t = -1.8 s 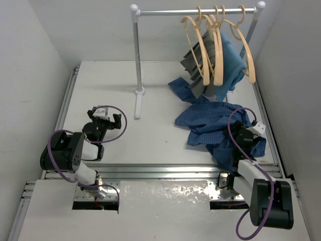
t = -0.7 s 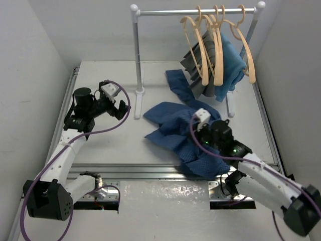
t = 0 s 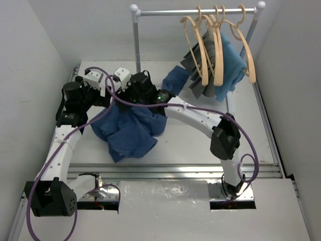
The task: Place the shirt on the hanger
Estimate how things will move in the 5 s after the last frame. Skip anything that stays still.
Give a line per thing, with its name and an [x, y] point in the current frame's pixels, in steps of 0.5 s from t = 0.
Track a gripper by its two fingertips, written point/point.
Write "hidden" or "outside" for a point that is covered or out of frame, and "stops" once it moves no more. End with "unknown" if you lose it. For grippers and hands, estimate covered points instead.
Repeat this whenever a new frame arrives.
blue checked shirt: [134, 119] [128, 125] [128, 126] [128, 126] [131, 119] [133, 117] stops
robot's left gripper: [95, 88]/[112, 94] [95, 90]/[112, 97] [98, 105]/[114, 111] [99, 108]/[115, 115] [110, 106]/[121, 117] [115, 102]/[126, 113] [119, 108]/[130, 116] [114, 109]/[115, 110] [113, 101]/[113, 101] [115, 95]/[115, 95] [115, 96]/[115, 96]
robot's right gripper: [117, 103]/[127, 92] [143, 132]/[148, 121] [138, 164]/[138, 152] [134, 151]/[135, 146] [127, 121]/[127, 121] [131, 103]/[131, 103] [132, 101]/[132, 101] [143, 104]/[143, 104] [145, 105]/[156, 94] [184, 45]/[197, 38] [190, 43]/[201, 39]

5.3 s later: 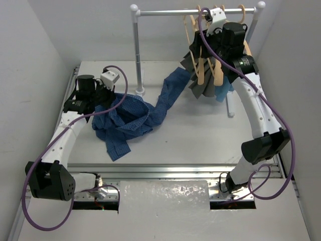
beige plastic hanger: [196, 44] [199, 44] [198, 36] [187, 59] [168, 97] [160, 111] [157, 117] [153, 119] [152, 118] [149, 116] [145, 108]
robot's left gripper: [116, 97]/[116, 97] [116, 98]/[116, 98] [116, 98]/[116, 98] [116, 97]/[116, 97] [118, 94]/[118, 94] [117, 91]/[117, 91] [116, 91]/[119, 93] [113, 93]/[122, 97] [115, 101]/[119, 104] [119, 101]/[119, 101] [126, 95]/[126, 95]
robot's right gripper: [191, 45]/[202, 42] [195, 53]/[200, 51] [199, 48]/[201, 47] [193, 68]/[195, 67] [182, 107]/[183, 105] [172, 125]/[173, 123] [167, 127]/[168, 126] [162, 128]/[162, 126] [160, 127]/[161, 126] [160, 132]/[160, 130] [152, 117]/[152, 115]

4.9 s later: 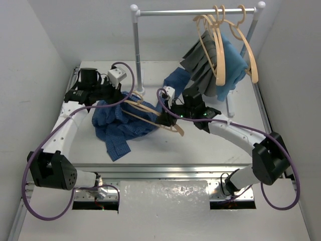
blue checked shirt: [131, 116] [128, 108] [131, 115] [131, 113] [130, 114] [126, 115] [125, 116] [124, 117] [125, 118] [127, 120] [128, 121]
beige plastic hanger: [147, 111] [141, 98] [142, 110] [142, 106] [142, 107] [141, 108] [140, 109] [140, 110] [141, 110] [141, 111] [137, 111]
robot's left gripper: [125, 97]/[125, 97] [127, 85]/[127, 85] [111, 91]/[124, 104] [102, 118]/[113, 127] [103, 105]/[103, 105] [90, 89]/[102, 97] [84, 66]/[100, 84] [109, 94]/[115, 113] [122, 104]/[122, 105] [129, 108]/[129, 111] [134, 108]/[134, 113]
robot's right gripper: [155, 121]/[155, 120] [148, 109]/[148, 108] [152, 120]/[152, 119] [152, 115]/[153, 114] [152, 118]/[153, 117] [153, 120]/[153, 118] [152, 120]/[152, 118] [153, 121]/[153, 120] [154, 122]/[154, 120] [153, 120]/[153, 118] [150, 118]/[150, 116]

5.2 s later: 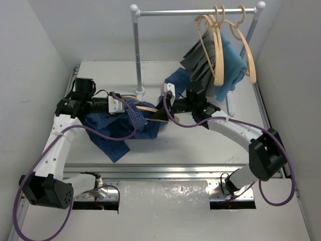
beige plastic hanger: [135, 110] [135, 103] [134, 103] [133, 105] [131, 107] [131, 108] [131, 108] [131, 109] [135, 111] [138, 115] [140, 118]
robot's left gripper: [133, 107]/[133, 111] [131, 106]/[131, 107] [124, 101]/[125, 102] [124, 101]/[125, 102] [121, 109]/[121, 110] [119, 115]/[119, 116] [120, 117]/[120, 118] [120, 113]/[120, 114] [126, 112]/[126, 113] [129, 116]/[129, 117] [130, 118]/[130, 119]
robot's right gripper: [149, 117]/[149, 115] [151, 106]/[158, 94] [154, 103]/[162, 99] [146, 114]/[147, 114] [162, 104]/[162, 104] [166, 106]/[166, 106] [170, 104]/[170, 104] [160, 108]/[160, 108] [147, 117]/[148, 114] [153, 114]/[155, 108] [148, 121]/[150, 115]

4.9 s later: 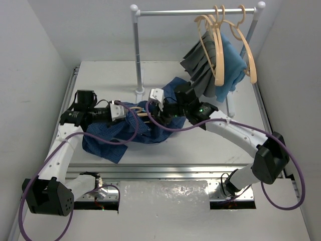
blue checked shirt: [131, 125] [133, 125] [139, 125] [147, 123] [148, 112] [150, 115] [153, 115] [154, 122] [155, 126] [155, 128] [154, 125]
beige plastic hanger: [140, 118] [139, 119] [144, 121] [158, 112] [160, 94] [162, 97] [166, 96] [162, 102] [159, 107] [158, 110] [154, 106]
robot's left gripper: [130, 117]/[130, 118] [131, 120]/[131, 121] [131, 115]/[131, 117] [119, 104]/[122, 112] [108, 102]/[114, 112] [104, 98]/[104, 98] [97, 101]/[97, 101] [91, 84]/[103, 96] [132, 85]/[138, 105] [140, 108]/[140, 109] [135, 107]/[135, 107]
robot's right gripper: [149, 120]/[150, 115] [145, 123]/[146, 116] [153, 123]/[154, 122] [169, 116]/[170, 115] [170, 98]/[171, 96] [174, 99]/[175, 98] [181, 99]/[182, 98] [176, 103]/[177, 101] [166, 109]/[167, 108] [166, 111]/[167, 110] [160, 110]/[167, 97]

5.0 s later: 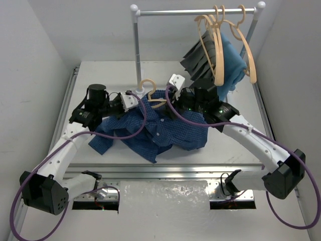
beige plastic hanger: [154, 106] [152, 102] [152, 102] [153, 103] [155, 103] [156, 104] [156, 104] [157, 106] [158, 107] [167, 106] [174, 104]
robot's left gripper: [135, 107]/[135, 107] [131, 104]/[131, 104] [131, 104]/[131, 104] [132, 105]/[132, 105] [135, 103]/[135, 104] [138, 102]/[138, 102] [139, 106]/[139, 106] [138, 107]/[139, 107] [139, 107]/[139, 108] [141, 106]/[142, 109] [135, 95]/[138, 103]
robot's right gripper: [160, 110]/[167, 97] [163, 96]/[170, 88] [176, 94]/[181, 92] [170, 95]/[170, 95] [163, 103]/[163, 103] [162, 115]/[165, 110] [155, 97]/[157, 92] [155, 104]/[158, 97] [158, 106]/[160, 98] [165, 110]/[165, 109] [181, 102]/[181, 102]

